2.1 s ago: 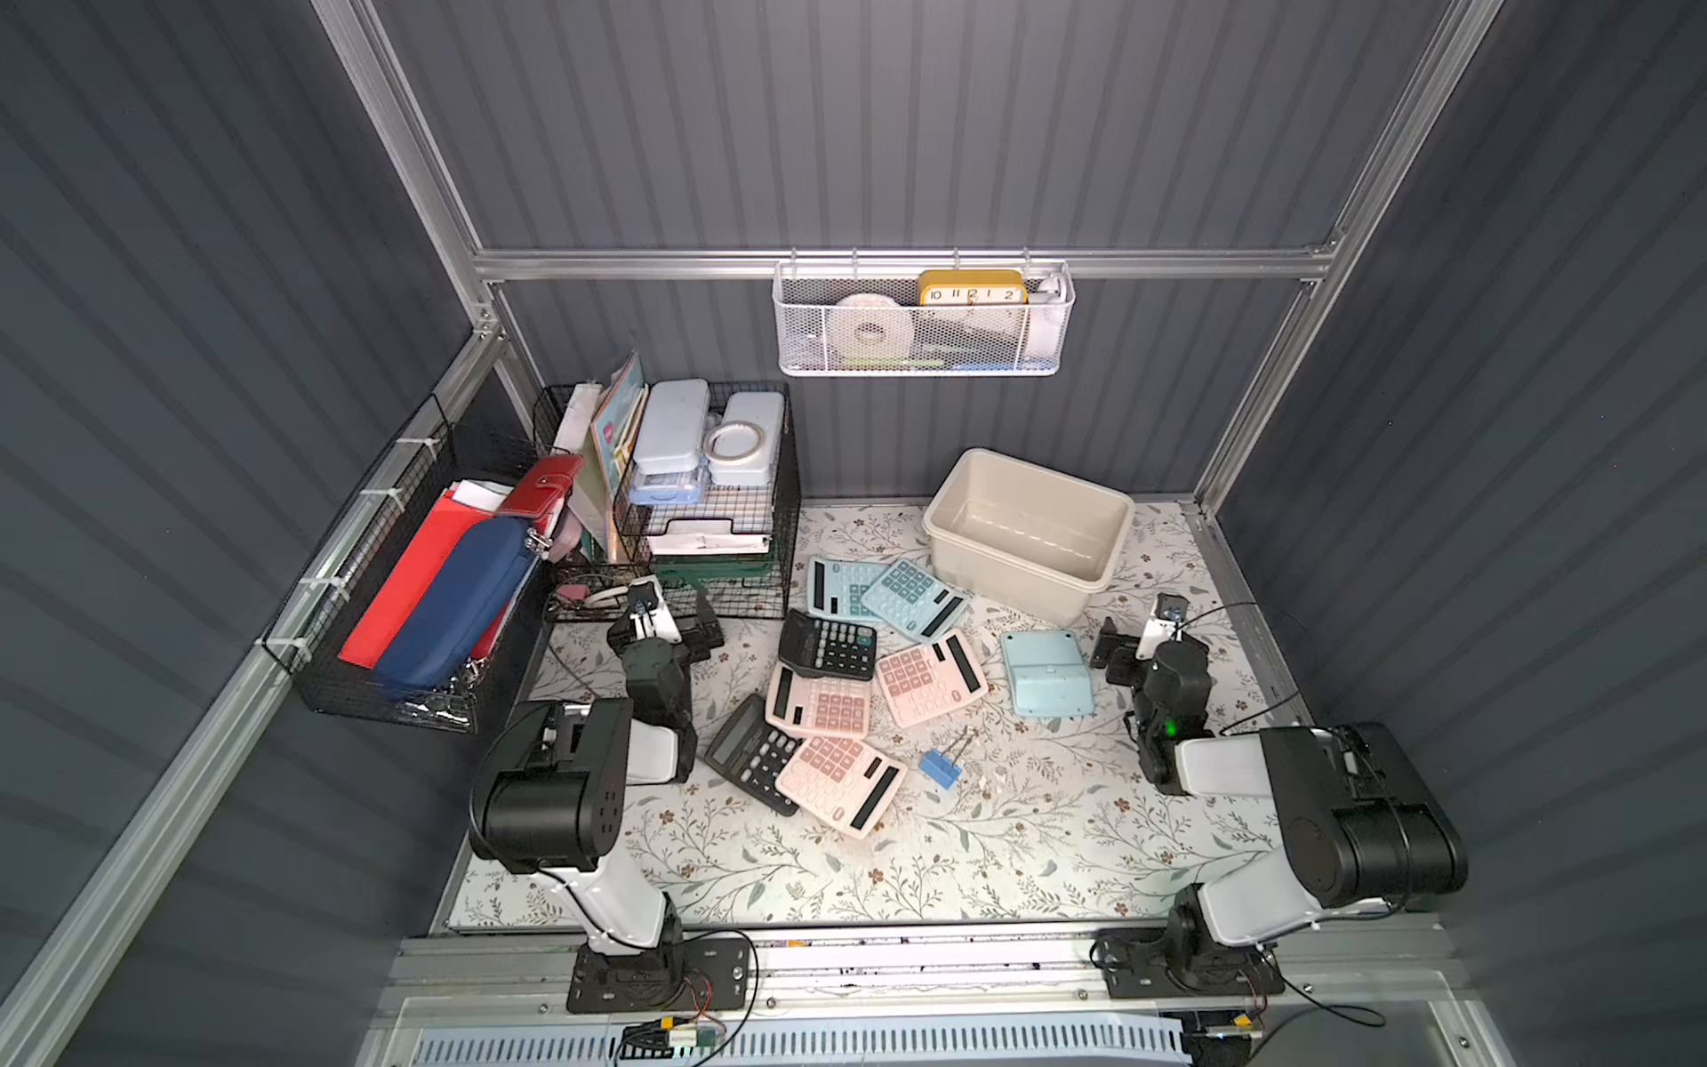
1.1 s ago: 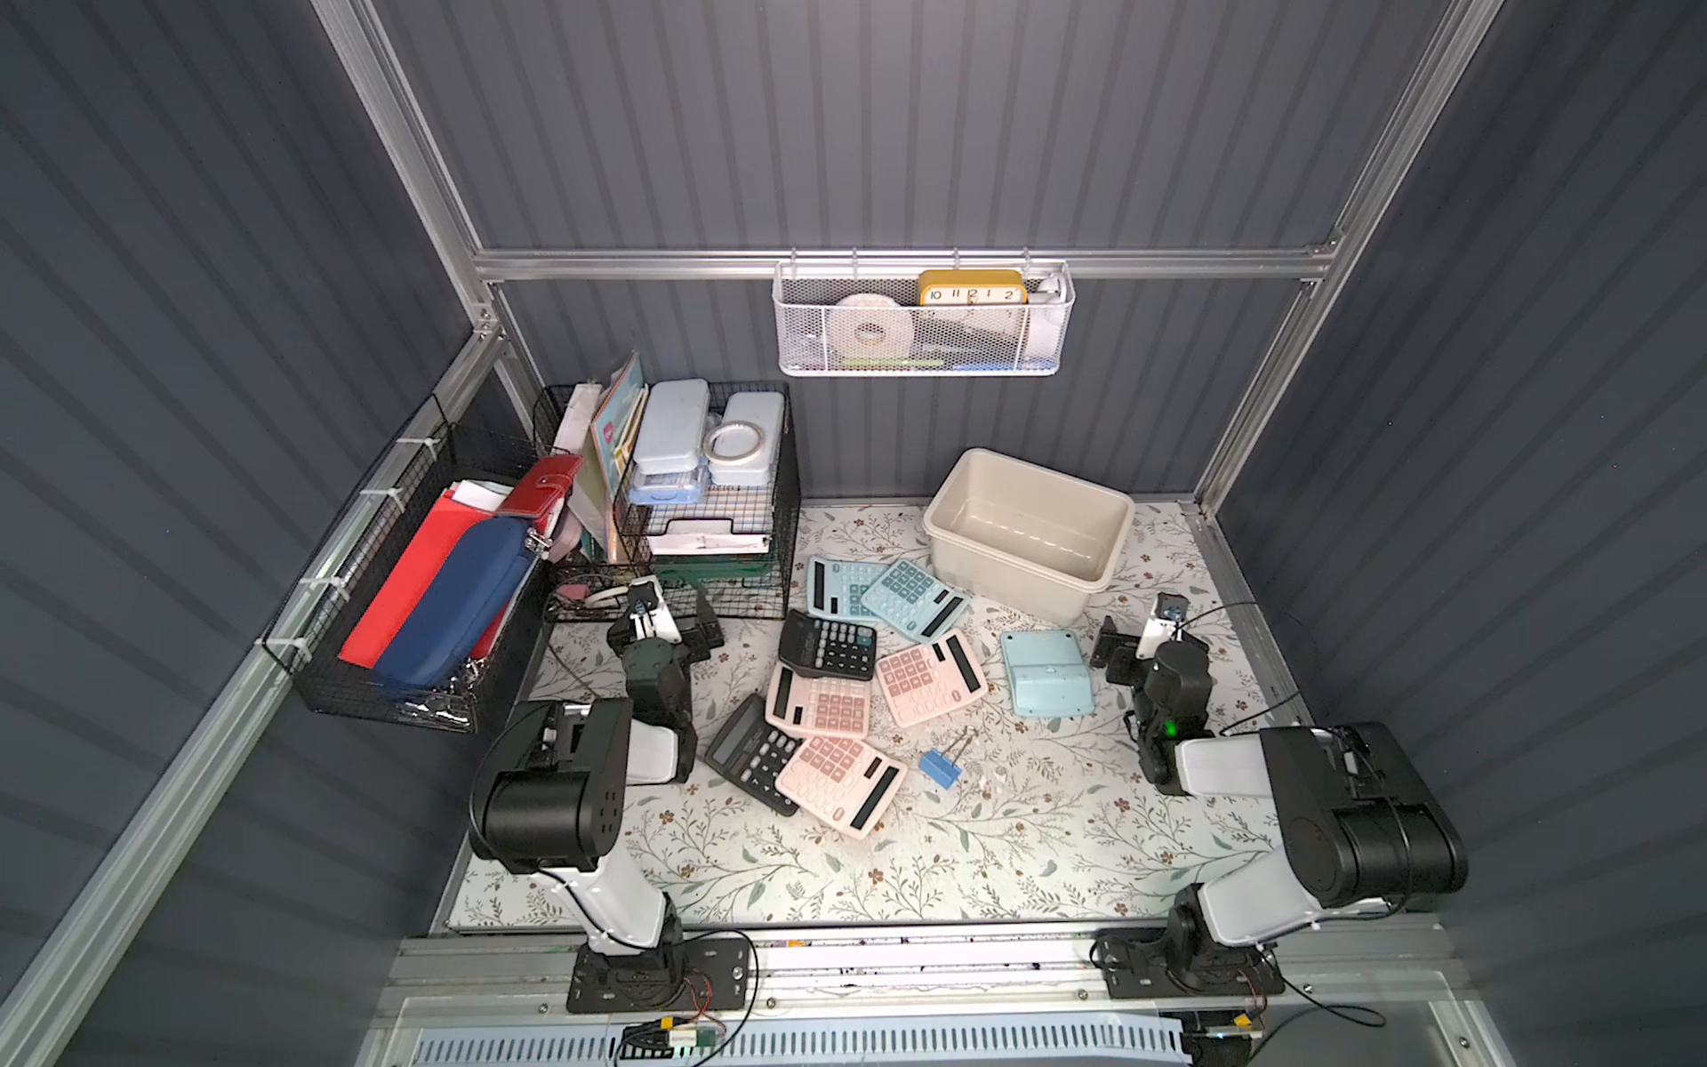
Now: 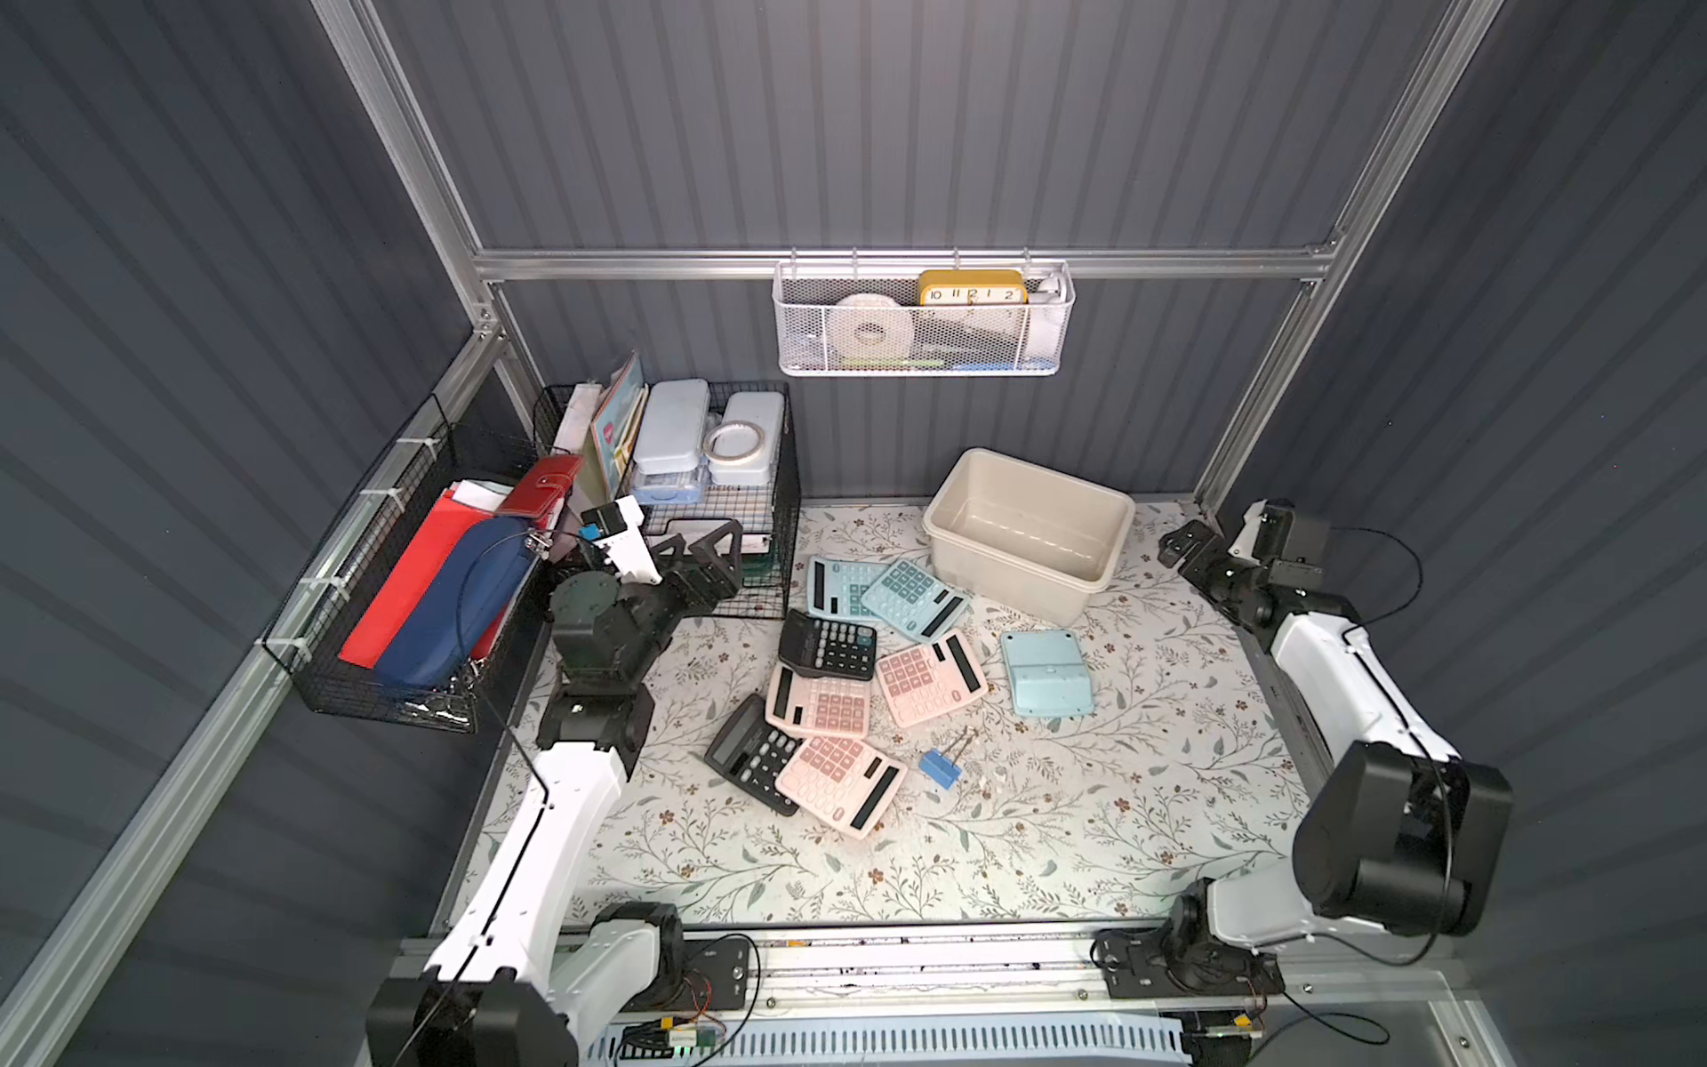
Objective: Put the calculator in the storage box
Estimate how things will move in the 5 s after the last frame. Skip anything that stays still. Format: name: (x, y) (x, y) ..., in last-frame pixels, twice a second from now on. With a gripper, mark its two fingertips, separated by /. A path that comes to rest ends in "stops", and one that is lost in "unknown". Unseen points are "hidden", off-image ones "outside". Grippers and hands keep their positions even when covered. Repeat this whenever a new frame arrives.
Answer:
beige storage box: (1027, 533) (1027, 533) (1043, 542) (1070, 556) stops
pink calculator: (931, 680) (931, 680) (931, 680) (931, 680) (931, 680) (930, 680) (928, 680) (915, 680) (917, 659) (983, 591) (1080, 537)
robot's left gripper: (678, 539)/(733, 527) (711, 575)/(755, 553) (767, 601)/(813, 579) (788, 603)/(835, 582) (795, 625)/(844, 604) (788, 639)/(836, 616) stops
robot's right gripper: (1161, 540)/(1207, 579) (1122, 549)/(1168, 584) (1114, 575)/(1158, 594) (1158, 588)/(1212, 614) (1060, 611)/(1117, 624) (987, 673)/(1022, 671) (960, 689)/(988, 686) (949, 680)/(965, 679) (954, 657)/(957, 657) (1020, 592)/(1024, 592) (1161, 536)/(1165, 538)

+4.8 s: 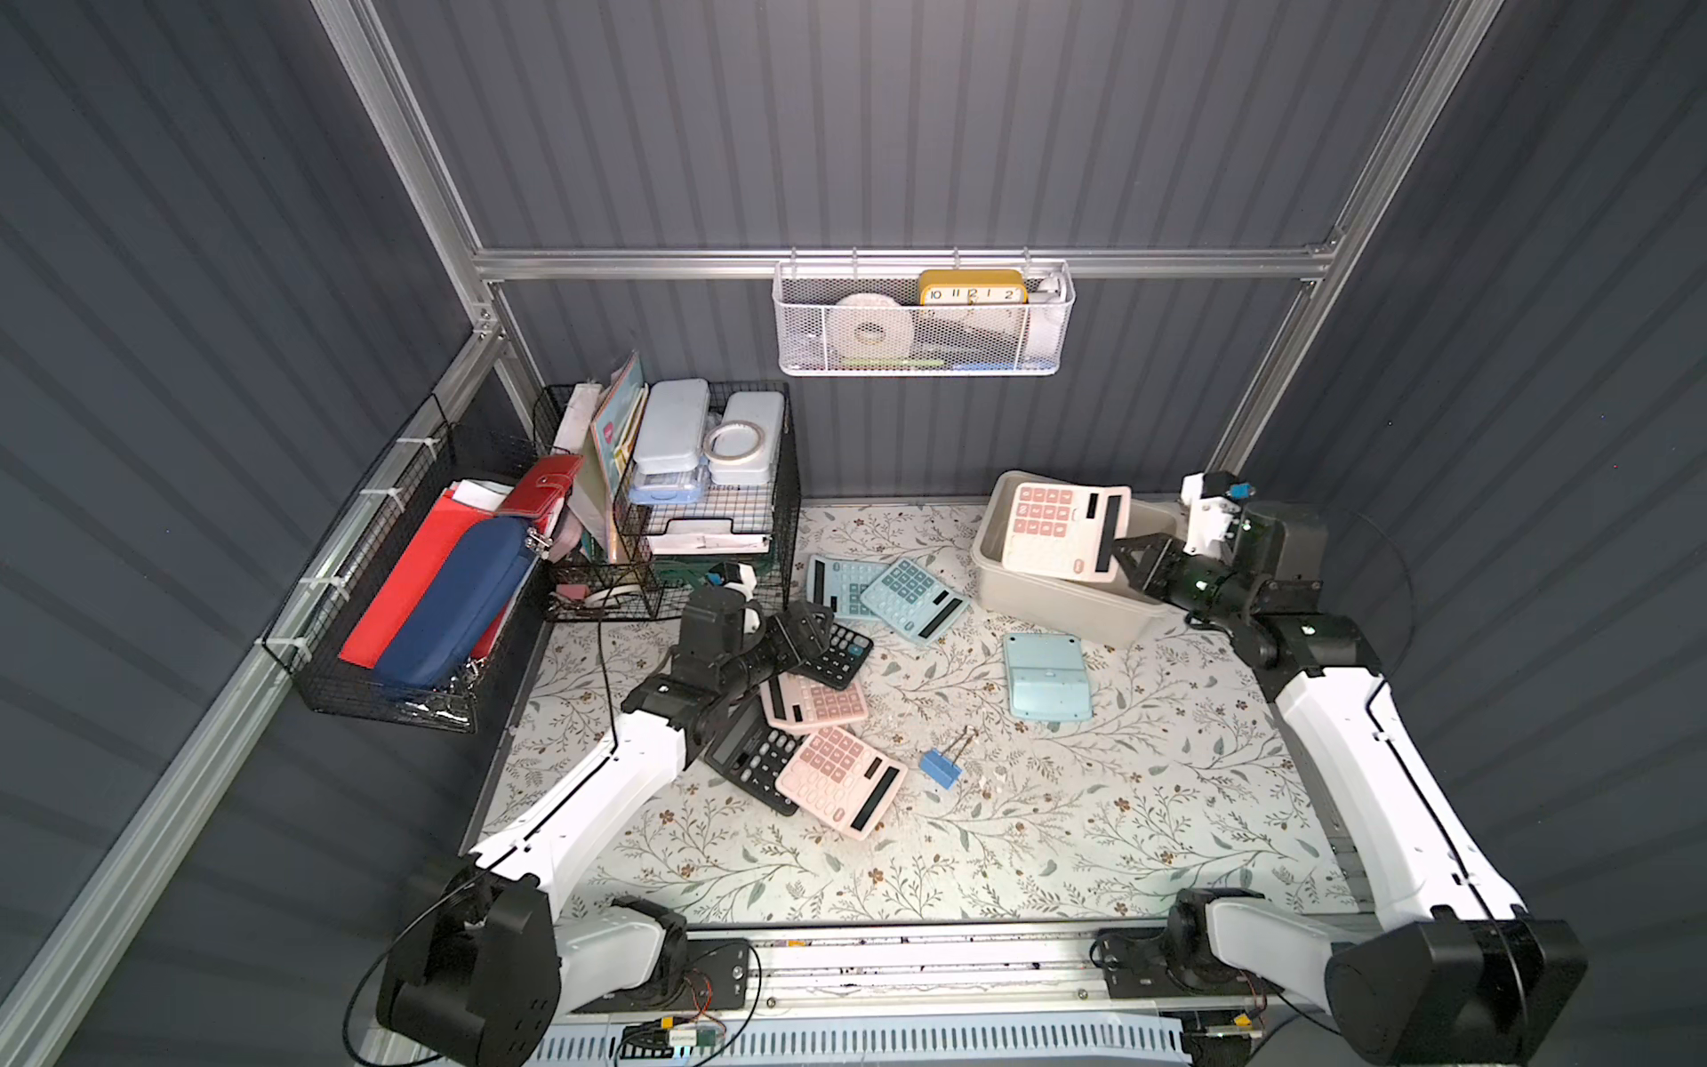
pink calculator: (1064, 528) (1104, 551) (1119, 568) (1105, 578) (1086, 582) stops
pink calculator: (814, 702) (814, 702) (814, 702) (814, 702) (814, 702) (814, 702) (814, 702) (815, 702) (818, 700) (819, 699) (849, 642)
robot's left gripper: (778, 637)/(828, 614) (778, 637)/(827, 614) (778, 639)/(827, 615) (777, 639)/(827, 616) (767, 646)/(819, 621) (755, 647)/(810, 623) (760, 698)/(810, 671) (753, 721)/(798, 688) (767, 713)/(789, 693) (781, 709)/(784, 706) (815, 645)/(819, 643)
robot's right gripper: (1114, 547)/(1117, 549) (1169, 554)/(1173, 557) (1148, 564)/(1153, 566) (1133, 573)/(1139, 576) (1136, 552)/(1163, 563) (1119, 551)/(1181, 578) (1095, 595)/(1151, 622) (1090, 597)/(1144, 624) (1085, 598)/(1138, 625) (1084, 600)/(1137, 627) (1125, 590)/(1185, 625)

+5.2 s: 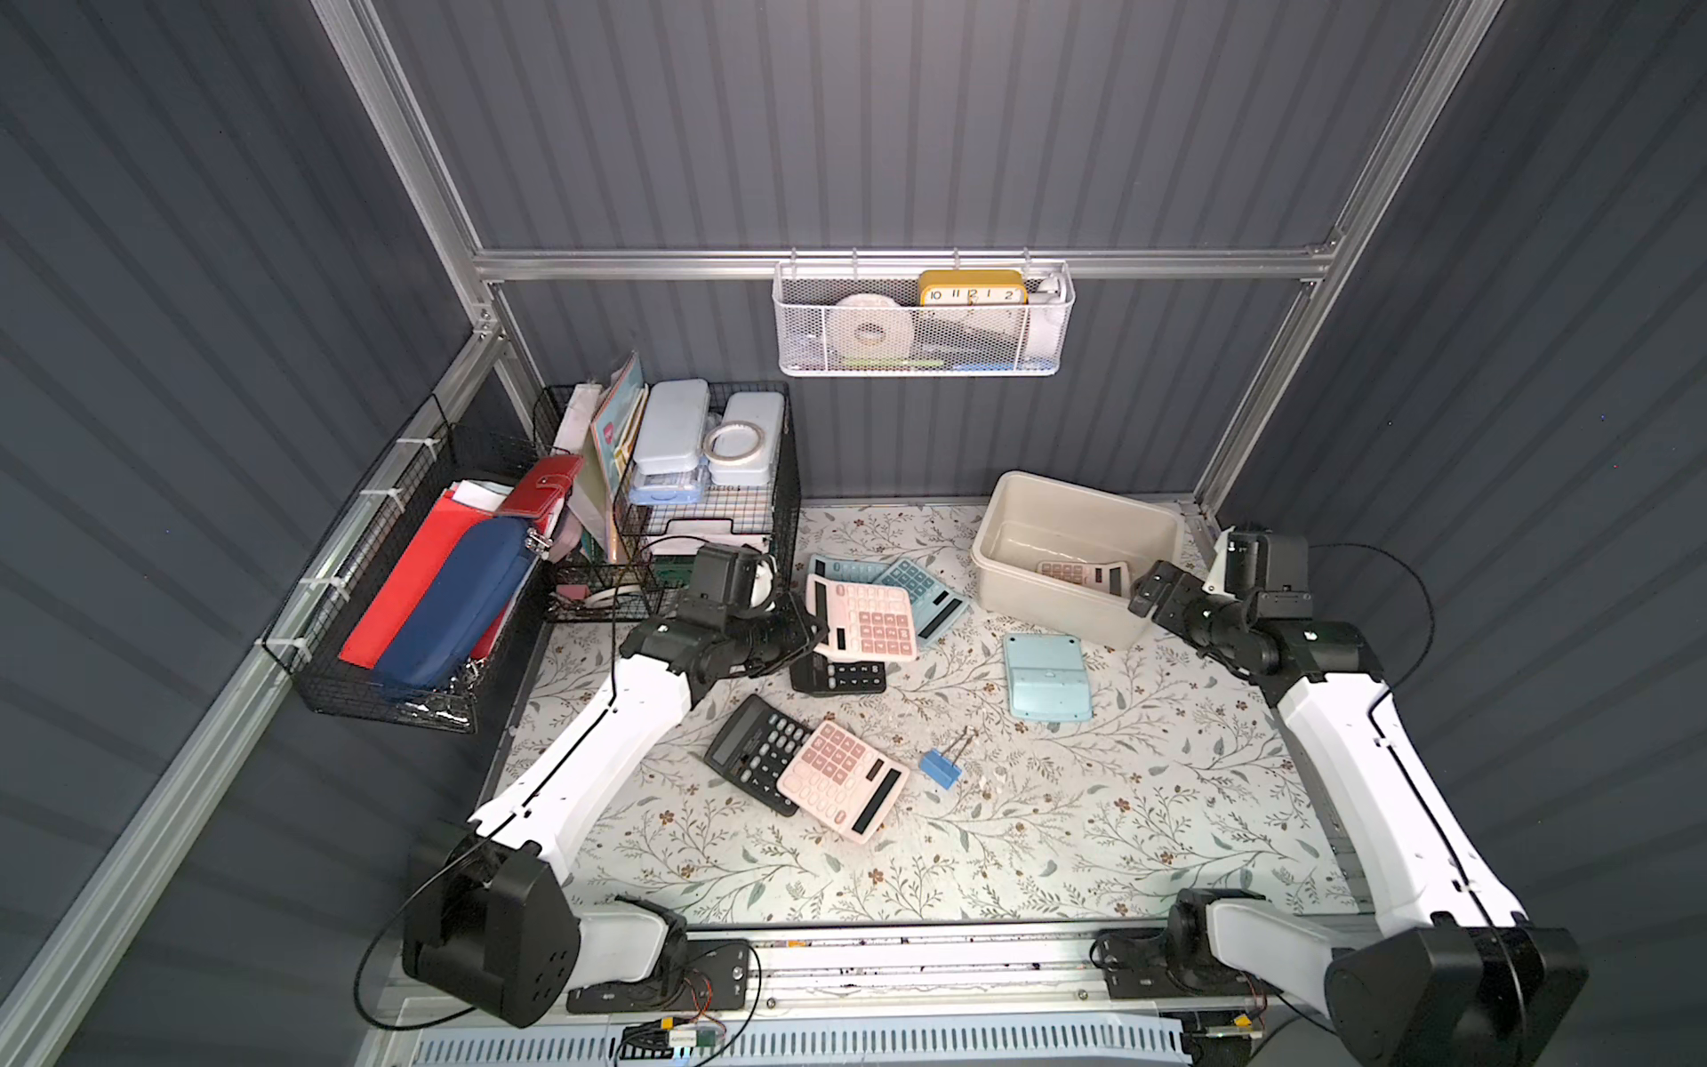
pink calculator: (862, 619) (934, 546) (1006, 472) (1056, 483) (1048, 531) (1042, 555) stops
robot's left gripper: (818, 630)/(822, 627) (853, 582)/(857, 581) (964, 474)/(968, 474) (1016, 487)/(1020, 487) (1020, 530)/(1025, 531) (1006, 527)/(1025, 532) (998, 510)/(1037, 518) (947, 485)/(1017, 494) (838, 626)/(903, 624) (797, 707)/(860, 696) (785, 730)/(848, 717)
robot's right gripper: (1135, 587)/(1196, 622) (1144, 588)/(1204, 627) (1165, 589)/(1221, 635) (1175, 590)/(1230, 637) (1177, 585)/(1236, 629) (1174, 587)/(1234, 630) (1161, 589)/(1220, 629) (1106, 602)/(1159, 630) (986, 714)/(1031, 725) (895, 812)/(938, 810) (855, 853)/(888, 849)

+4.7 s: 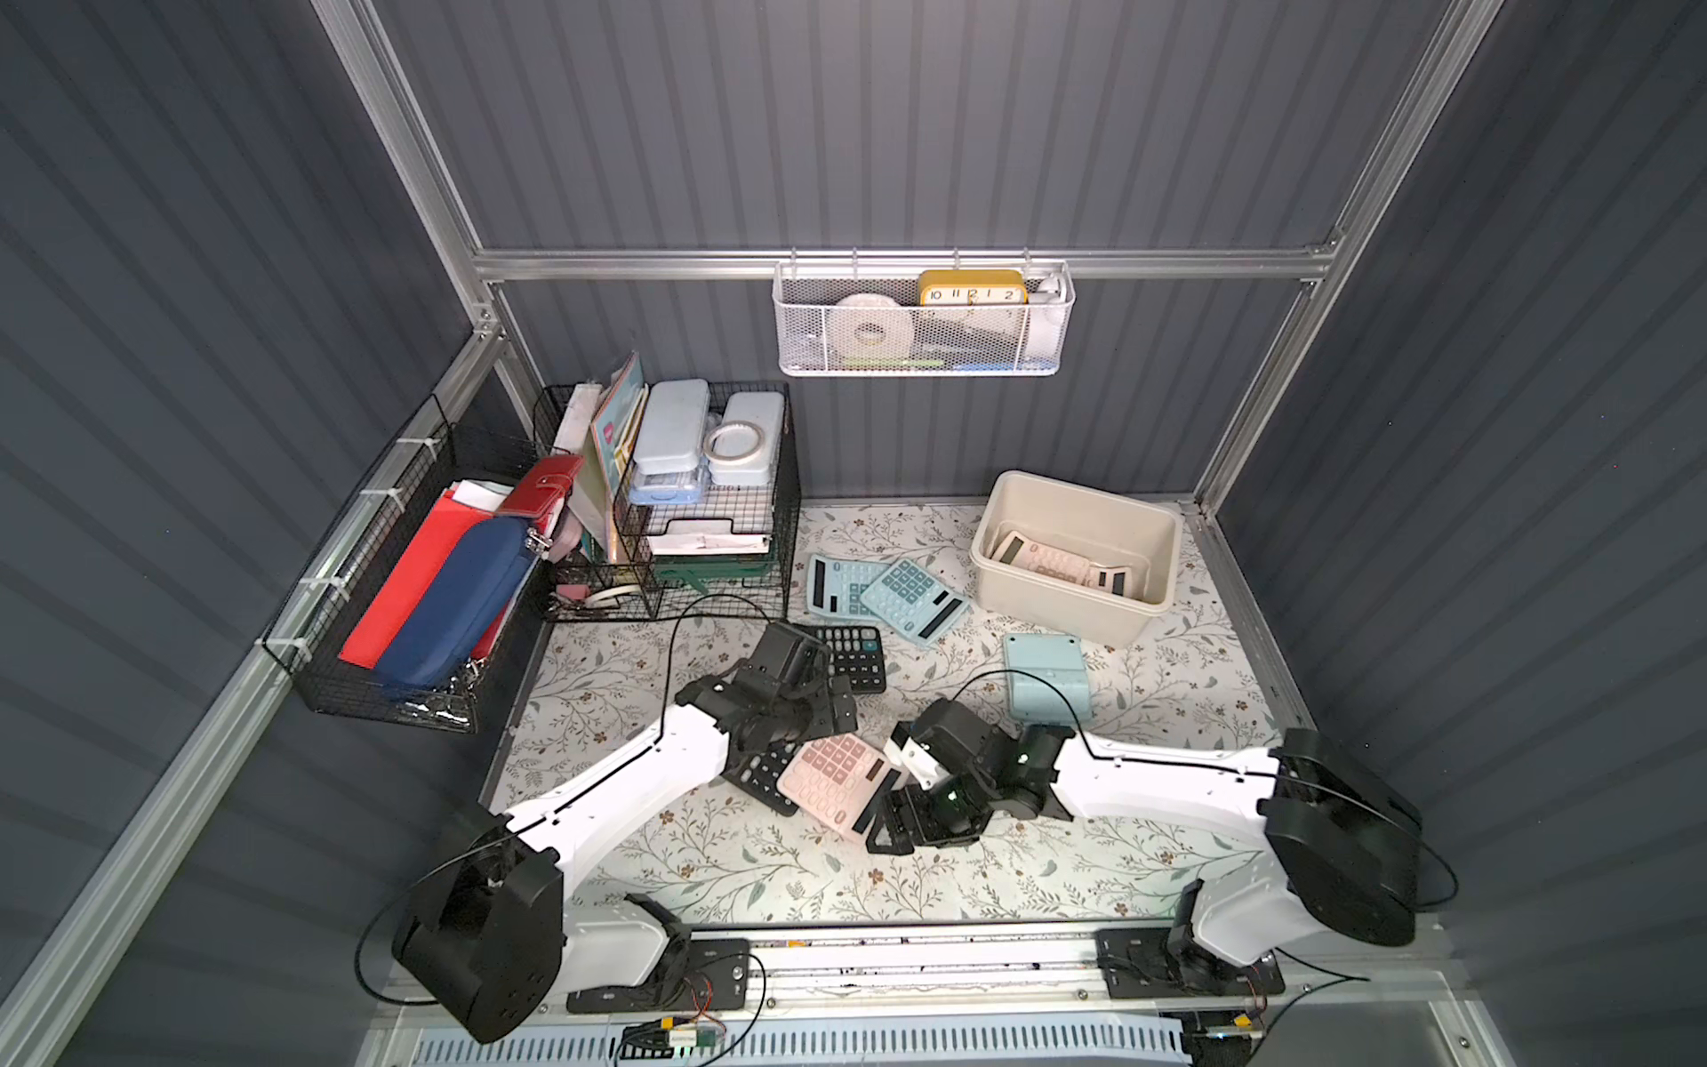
pink calculator: (840, 782) (834, 776) (834, 770) (833, 767) (835, 766) (861, 732) (996, 618) (1083, 559) (1105, 552) (1110, 561) (1119, 576)
robot's left gripper: (789, 717)/(851, 704) (785, 733)/(847, 719) (784, 733)/(846, 719) (776, 735)/(837, 718) (783, 743)/(843, 725) (786, 740)/(844, 720) (765, 684)/(826, 662) (764, 688)/(827, 667) (768, 679)/(832, 661) stops
robot's right gripper: (872, 847)/(915, 841) (852, 840)/(874, 839) (885, 773)/(894, 775) (871, 781)/(895, 786) (861, 792)/(878, 798) (882, 778)/(886, 780) (1005, 669)/(1009, 672) (1125, 588)/(1130, 591) (1130, 579)/(1135, 582) (1129, 583)/(1133, 585) (1145, 584)/(1158, 589)

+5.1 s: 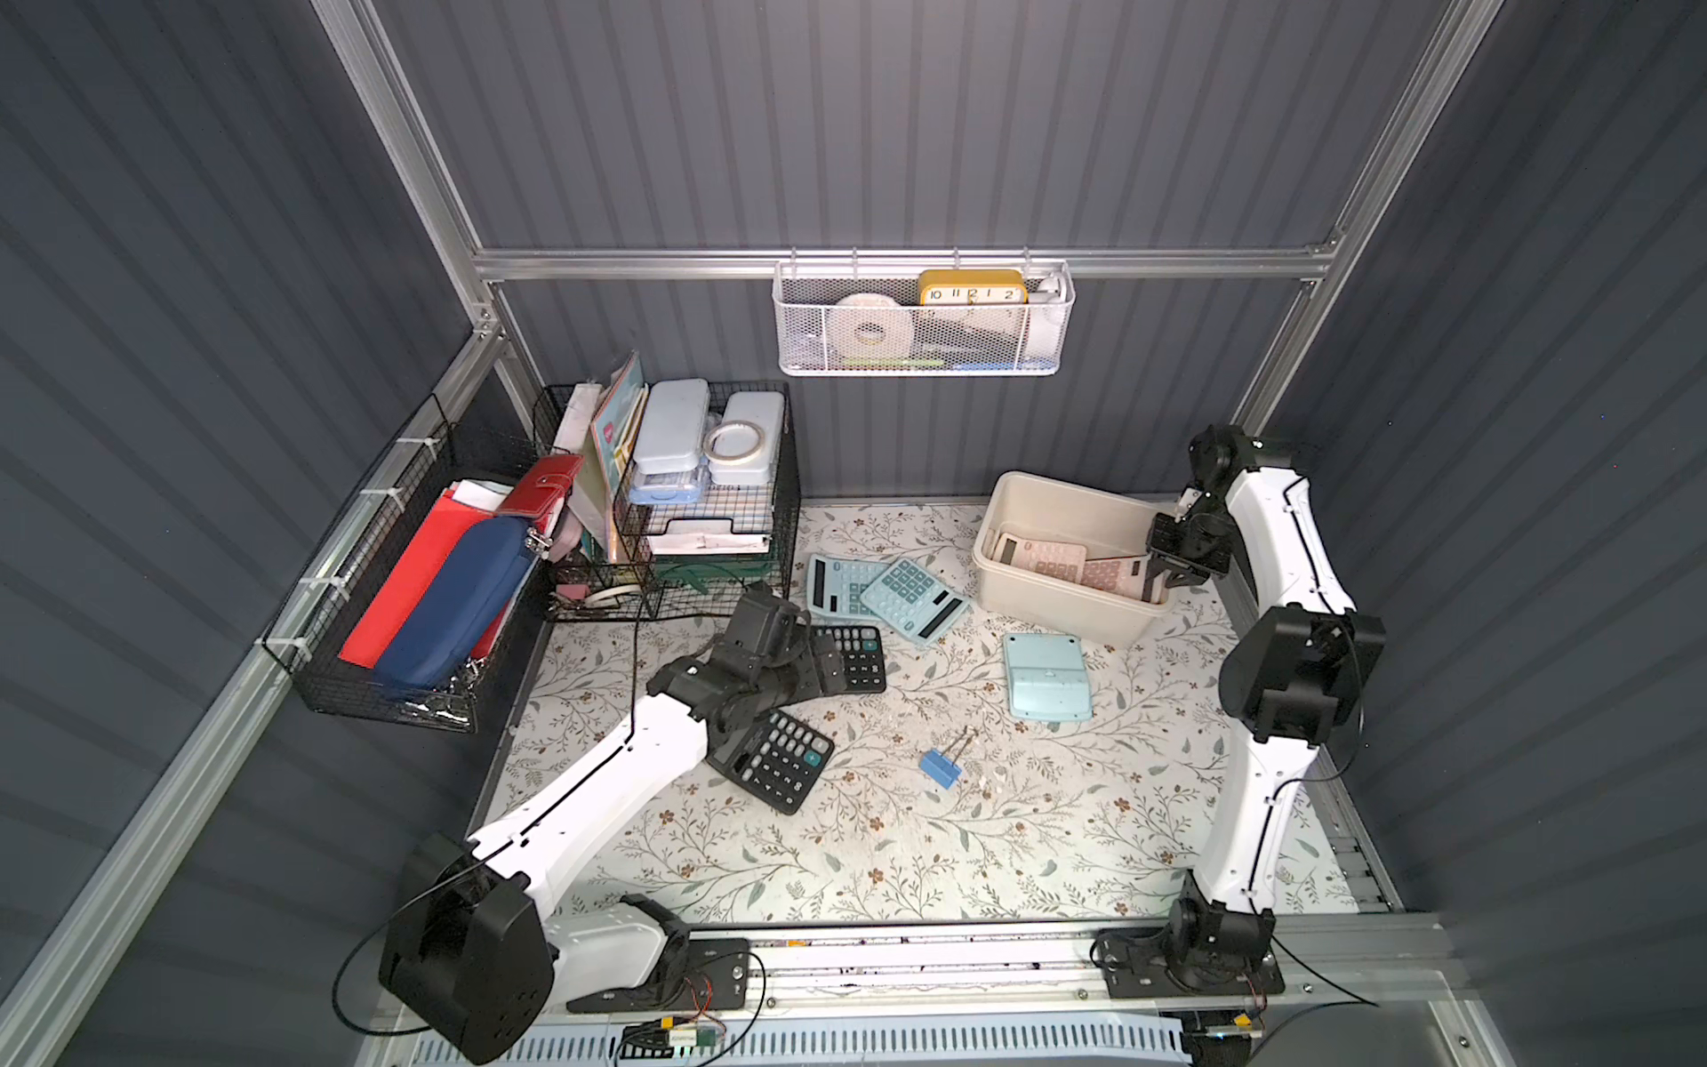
black calculator: (771, 755) (771, 755) (771, 755) (781, 753) (797, 750) (827, 752) (827, 752) (835, 752) (837, 748) (836, 706) (894, 604)
robot's left gripper: (773, 675)/(836, 658) (750, 684)/(811, 663) (691, 705)/(747, 670) (696, 738)/(746, 699) (737, 749)/(780, 711) (787, 767)/(830, 732) (775, 768)/(805, 742) (783, 760)/(793, 752) (794, 754)/(797, 752) (787, 712)/(790, 710) (832, 609)/(836, 607)
robot's right gripper: (1148, 579)/(1165, 585) (1147, 562)/(1191, 579) (1046, 598)/(1103, 612) (968, 699)/(1020, 689) (965, 708)/(1017, 698) (967, 706)/(1020, 698) (969, 707)/(1023, 699) (969, 707)/(1023, 699) (974, 703)/(1030, 695) (1012, 679)/(1077, 678) (1137, 660)/(1209, 691)

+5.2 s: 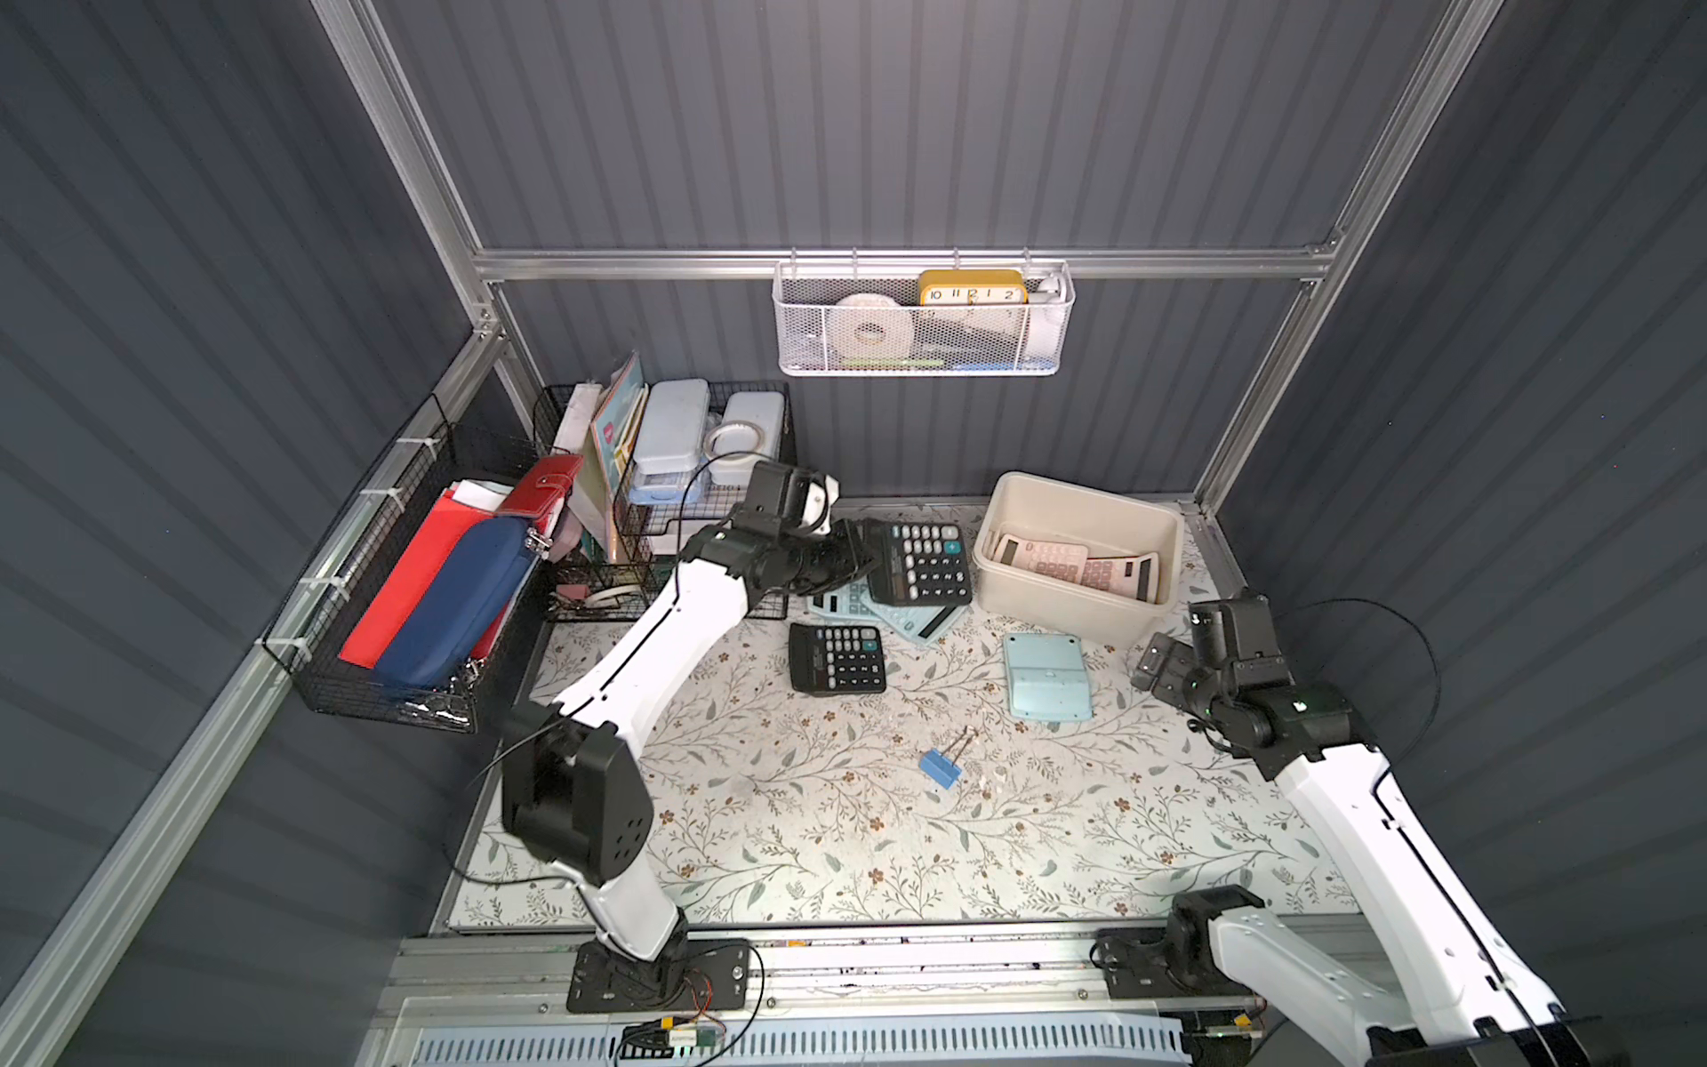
pink calculator: (1118, 579) (1118, 579) (1118, 579) (1117, 579) (1115, 579) (1110, 579) (1104, 580) (1091, 588) stops
black calculator: (918, 563) (985, 512) (1018, 509) (1025, 513) (1016, 520) (1028, 534) (1039, 554) (1028, 571) (1011, 566) (1011, 584) (1011, 584)
robot's left gripper: (872, 560)/(876, 559) (956, 495)/(960, 494) (983, 495)/(987, 494) (982, 509)/(986, 508) (981, 516)/(985, 516) (999, 522)/(1003, 522) (1011, 559)/(1016, 559) (1004, 560)/(1009, 560) (977, 553)/(994, 551) (951, 543)/(998, 537) (927, 622)/(986, 621)
robot's right gripper: (1152, 660)/(1226, 694) (1158, 664)/(1231, 701) (1169, 627)/(1239, 666) (1151, 599)/(1213, 633) (1140, 608)/(1203, 639) (1112, 617)/(1174, 645) (1095, 643)/(1157, 667) (1101, 647)/(1164, 671) (1100, 652)/(1163, 676) (1096, 677)/(1158, 702) (1073, 702)/(1127, 731)

